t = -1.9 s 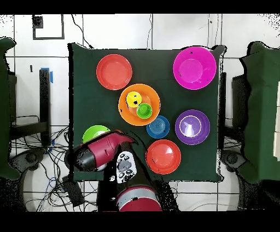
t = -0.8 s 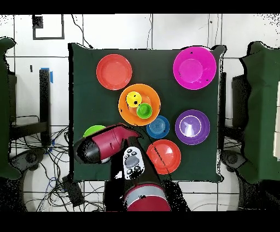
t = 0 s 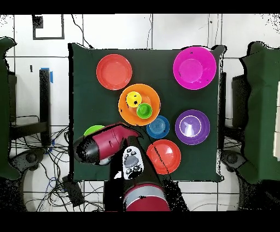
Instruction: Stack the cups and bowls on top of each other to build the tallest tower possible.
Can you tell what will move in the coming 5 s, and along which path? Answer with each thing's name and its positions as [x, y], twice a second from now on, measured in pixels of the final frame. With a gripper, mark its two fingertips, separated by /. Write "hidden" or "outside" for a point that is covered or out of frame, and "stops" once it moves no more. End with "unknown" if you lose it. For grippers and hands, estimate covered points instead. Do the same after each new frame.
gripper: [107, 148]/[115, 145] [109, 149]/[117, 146] [111, 149]/[119, 146] [112, 149]/[120, 146] [111, 145]/[119, 141] [110, 143]/[118, 140] [112, 145]/[120, 142] [115, 146]/[117, 146] stops

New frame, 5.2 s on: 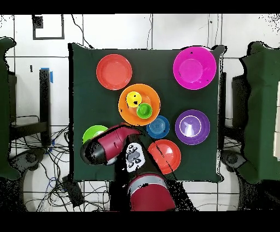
gripper: [112, 147]/[120, 144] [112, 147]/[119, 144] [113, 147]/[120, 144] [113, 149]/[121, 145] [113, 152]/[121, 149] [113, 159]/[121, 155] [110, 164]/[118, 160] [109, 163]/[116, 159] [111, 161]/[119, 157] [111, 161]/[119, 157] [109, 160]/[116, 156]

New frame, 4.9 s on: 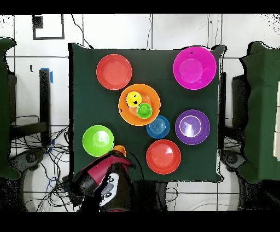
gripper: [109, 160]/[116, 156] [108, 161]/[115, 157] [108, 162]/[115, 158] [111, 161]/[118, 158] [113, 163]/[120, 160] [113, 165]/[120, 161] [113, 162]/[114, 161] [115, 160]/[115, 160] [115, 156]/[115, 156] [116, 152]/[116, 152] [117, 153]/[117, 153]

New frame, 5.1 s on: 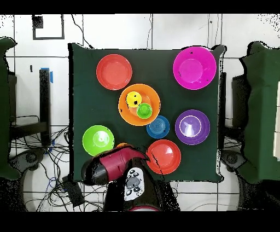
gripper: [117, 153]/[117, 153] [114, 155]/[114, 155] [109, 147]/[109, 147] [104, 136]/[104, 136] [104, 129]/[104, 129] [102, 126]/[102, 126] [102, 121]/[102, 121] [106, 113]/[106, 113] [109, 112]/[109, 112] [112, 111]/[112, 111] [112, 111]/[112, 111]

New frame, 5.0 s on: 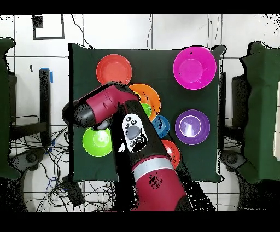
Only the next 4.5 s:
large orange bowl: [139, 105] [135, 105] [133, 107] [138, 106] stops
gripper: [112, 111]/[112, 111] [112, 114]/[112, 114] [115, 116]/[115, 116] [120, 114]/[120, 114] [118, 113]/[118, 113] [118, 113]/[118, 113] [113, 113]/[120, 110] [111, 113]/[119, 109] [113, 115]/[121, 111] [110, 126]/[118, 122]

